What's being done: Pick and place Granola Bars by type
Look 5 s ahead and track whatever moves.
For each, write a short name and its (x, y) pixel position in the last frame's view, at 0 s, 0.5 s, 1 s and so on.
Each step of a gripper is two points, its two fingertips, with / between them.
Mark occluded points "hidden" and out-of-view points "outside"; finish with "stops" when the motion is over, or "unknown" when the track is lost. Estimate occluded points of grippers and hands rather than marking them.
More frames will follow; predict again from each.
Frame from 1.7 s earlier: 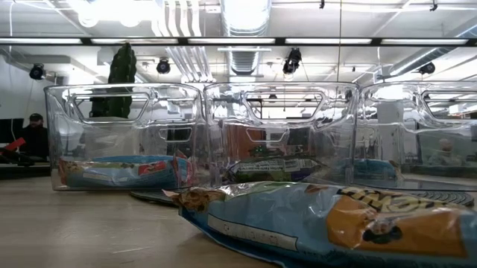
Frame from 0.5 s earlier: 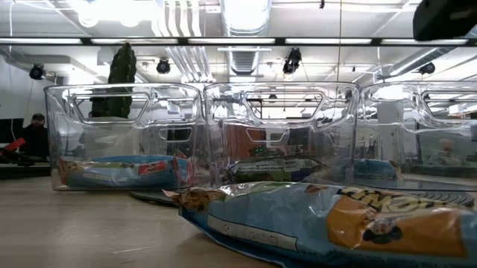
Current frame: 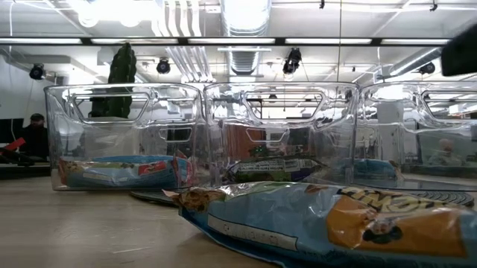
blue granola bar: hidden hidden hidden hidden hidden hidden hidden (395, 54) (387, 80) (382, 102) (379, 123)
robot's right gripper: outside outside outside outside outside outside (404, 9)/(399, 10) (362, 56)/(360, 56) (372, 100)/(370, 100) (355, 118)/(354, 119) (350, 118)/(348, 118)

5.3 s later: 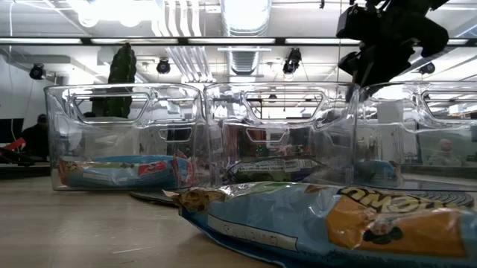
blue granola bar: (374, 146) (390, 165) (408, 172) stops
robot's left gripper: outside outside outside (202, 32)/(208, 23) (204, 95)/(211, 92) (193, 132)/(200, 129) (183, 160)/(190, 158) (181, 163)/(188, 162) (194, 143)/(200, 142) (190, 141)/(188, 140) (185, 158)/(190, 155)
robot's right gripper: (352, 117)/(347, 118) (325, 79)/(323, 83) (302, 7)/(304, 12) outside stops

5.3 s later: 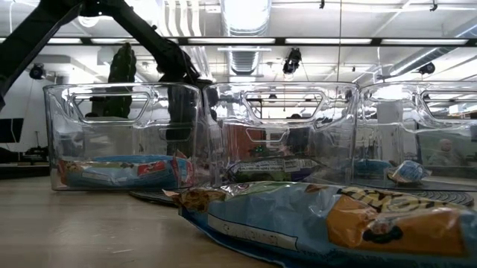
blue granola bar: hidden hidden hidden hidden hidden hidden (230, 101) (252, 83) (285, 59) (320, 46) (350, 52)
robot's left gripper: (186, 160)/(191, 156) (198, 158)/(204, 156) (198, 169)/(204, 167) (193, 172)/(198, 171) (192, 173)/(195, 173) (194, 169)/(196, 169) (215, 134)/(218, 131) (263, 85)/(265, 79) (287, 65)/(289, 58) (332, 51)/(333, 42) (360, 48)/(361, 40)

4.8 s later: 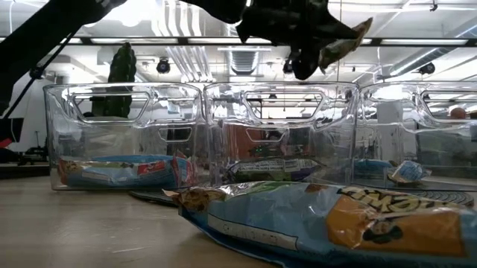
blue granola bar: (408, 172) (408, 172) (408, 172) (418, 173) (423, 174) stops
blue granola bar: (345, 46) (358, 58) (365, 61) (377, 134) (382, 170) stops
robot's left gripper: (352, 46)/(354, 38) (368, 57)/(370, 49) (370, 54)/(372, 46) (367, 63)/(371, 47) (343, 53)/(347, 39) (310, 61)/(311, 58) (296, 75)/(296, 75) (275, 10)/(275, 10) outside outside outside
robot's right gripper: outside outside outside outside outside outside outside outside outside (332, 8)/(335, 13) (301, 43)/(299, 46)

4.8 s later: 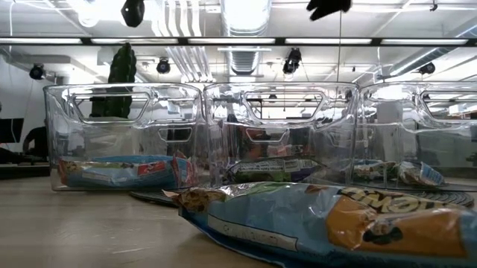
robot's left gripper: outside outside (173, 2)/(173, 2) (173, 2)/(173, 2) (169, 8)/(169, 8) (166, 8)/(166, 8) stops
robot's right gripper: (308, 22)/(311, 30) (305, 78)/(296, 78) (276, 91)/(277, 94) (264, 126)/(281, 128) (267, 140)/(284, 142) (262, 149)/(279, 152) (272, 172)/(291, 173) (268, 176)/(286, 179) (272, 181)/(289, 183) (277, 182)/(284, 183) (278, 176)/(282, 176)

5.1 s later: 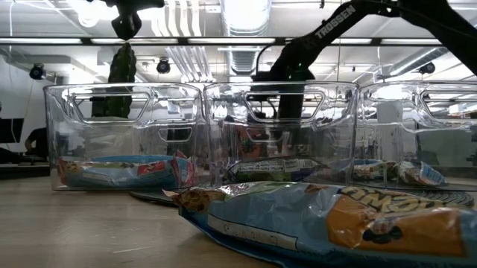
blue granola bar: hidden hidden (332, 70) (359, 118) (385, 165) (385, 169) stops
robot's left gripper: (165, 5)/(165, 5) (165, 5)/(165, 5) (165, 5)/(165, 5) (166, 6)/(166, 6) (167, 9)/(167, 9) outside outside outside outside outside outside
robot's right gripper: (278, 170)/(282, 170) (287, 101)/(290, 103) (346, 59)/(348, 61) (374, 51)/(372, 54) (402, 76)/(388, 84) (344, 28)/(339, 41) outside outside outside outside outside

